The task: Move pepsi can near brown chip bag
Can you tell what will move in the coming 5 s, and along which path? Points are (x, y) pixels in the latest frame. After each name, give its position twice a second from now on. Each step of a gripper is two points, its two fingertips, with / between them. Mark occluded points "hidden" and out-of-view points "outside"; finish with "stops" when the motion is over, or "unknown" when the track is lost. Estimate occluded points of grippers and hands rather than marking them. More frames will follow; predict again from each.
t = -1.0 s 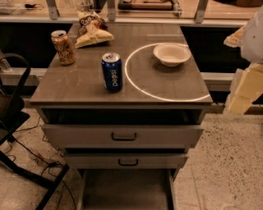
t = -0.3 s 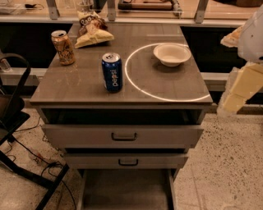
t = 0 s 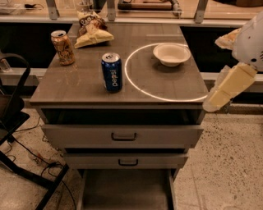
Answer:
blue pepsi can: (112, 73) (112, 73) (112, 73) (112, 73) (112, 73) (112, 73) (112, 73) (107, 74) (106, 75) (105, 58) (106, 36)
robot gripper: (206, 108)/(216, 42) (183, 106)/(202, 48) (159, 92)/(187, 39) (150, 90)/(178, 40) (125, 85)/(153, 44) (105, 80)/(131, 49) (95, 78)/(113, 53) (92, 74)/(105, 56) (91, 74)/(104, 57) (91, 57)/(103, 40) (92, 34)/(105, 19)

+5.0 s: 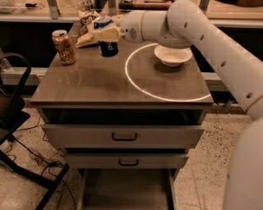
blue pepsi can: (106, 36) (116, 11) (125, 4) (127, 3) (124, 3) (122, 4) (122, 8) (122, 13) (121, 17) (121, 20) (122, 21)
robot gripper: (92, 34)/(105, 19) (103, 7)/(115, 0) (113, 0)/(124, 0) (115, 0)/(126, 0) (113, 0)/(124, 0) (112, 1)/(123, 0) (112, 3)/(124, 0) (111, 6)/(124, 1) (110, 11)/(123, 6) (111, 14)/(123, 8) (112, 15)/(124, 10)

